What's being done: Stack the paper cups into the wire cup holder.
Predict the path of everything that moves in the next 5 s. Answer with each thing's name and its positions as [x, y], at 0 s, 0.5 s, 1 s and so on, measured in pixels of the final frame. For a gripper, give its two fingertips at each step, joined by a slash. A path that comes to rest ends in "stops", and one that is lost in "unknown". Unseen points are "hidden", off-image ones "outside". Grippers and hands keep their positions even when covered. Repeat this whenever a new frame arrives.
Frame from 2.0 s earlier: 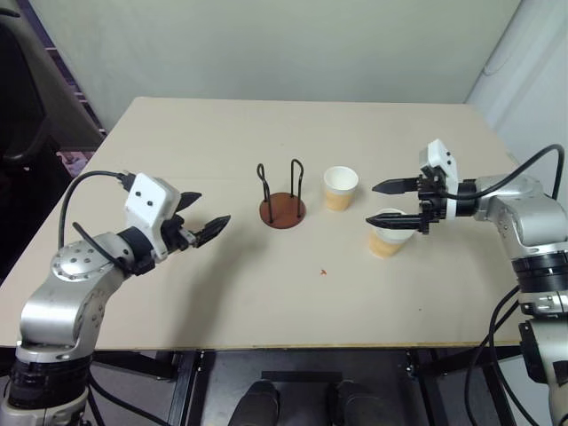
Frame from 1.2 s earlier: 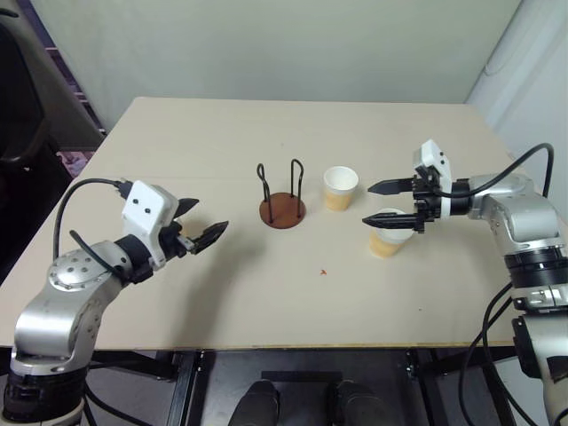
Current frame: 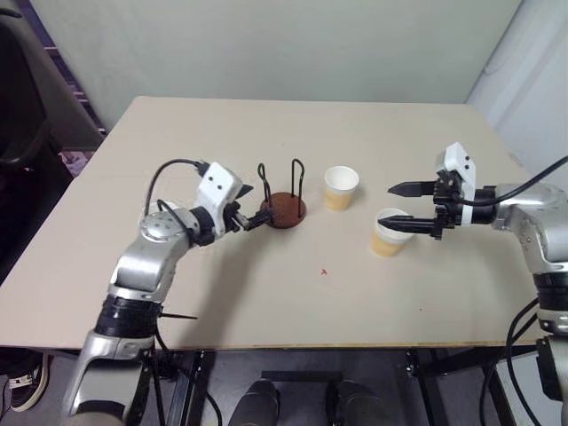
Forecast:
wire cup holder with wooden base: [282, 199] [300, 219] [318, 239] [333, 257] stops
tan and white paper cup: [390, 233] [392, 233] [394, 233] [396, 233] [396, 233] [396, 233] [394, 235] [390, 236] [360, 178] [334, 243] [331, 245]
left gripper: [254, 187]/[274, 211] [277, 209]/[291, 227] [300, 232]/[308, 242] [319, 251]/[323, 256] [301, 246]/[311, 263] [282, 241]/[300, 270] [271, 230]/[289, 262] [263, 224]/[281, 257] [256, 218]/[274, 252] [255, 220]/[275, 253] [254, 209]/[277, 240]
right gripper: [387, 191]/[377, 221] [388, 193]/[378, 224] [389, 196]/[379, 227] [390, 200]/[379, 232] [391, 209]/[384, 243] [392, 218]/[389, 255] [391, 231]/[387, 249] [388, 236]/[383, 245] [368, 179]/[360, 193] [343, 219]/[348, 238] [339, 203]/[343, 235]

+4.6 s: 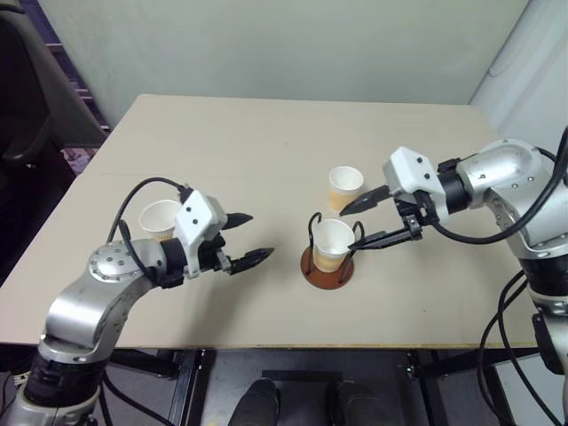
tan and white paper cup: [344, 188] [343, 187] [342, 187] [341, 187] [338, 187] [336, 195] [330, 218] [325, 239] stops
tan and white paper cup: [168, 225] [165, 225] [162, 225] [161, 226] [160, 227] [160, 227] [160, 227] [160, 227] [158, 227] [157, 226] [191, 203]
left gripper: [254, 217]/[274, 249] [254, 207]/[278, 237] [254, 198]/[281, 224] [254, 198]/[280, 225] [255, 199]/[280, 226] [253, 199]/[277, 228] [246, 201]/[269, 233] [225, 196]/[250, 233] [174, 208]/[194, 237] [159, 228]/[169, 246] [198, 211]/[204, 217]
right gripper: [339, 214]/[347, 247] [339, 199]/[342, 231] [338, 185]/[336, 216] [341, 188]/[337, 210] [345, 188]/[340, 204] [346, 191]/[343, 207] [340, 195]/[346, 226] [337, 191]/[351, 237] [345, 172]/[352, 215] [348, 168]/[349, 209] [369, 168]/[369, 210]

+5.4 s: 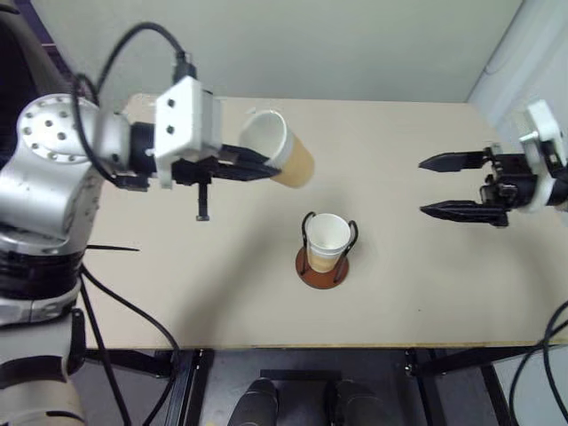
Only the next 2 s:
tan and white paper cup: [277, 149] [311, 187] [331, 219] [328, 230] [328, 236]
left gripper: [271, 160]/[282, 171] [306, 192]/[309, 206] [329, 221]/[323, 237] [271, 209]/[274, 231] [220, 225]/[229, 250]
right gripper: [418, 165]/[419, 209] [430, 185]/[427, 226] [434, 194]/[426, 235] [413, 204]/[410, 241] [402, 209]/[401, 243]

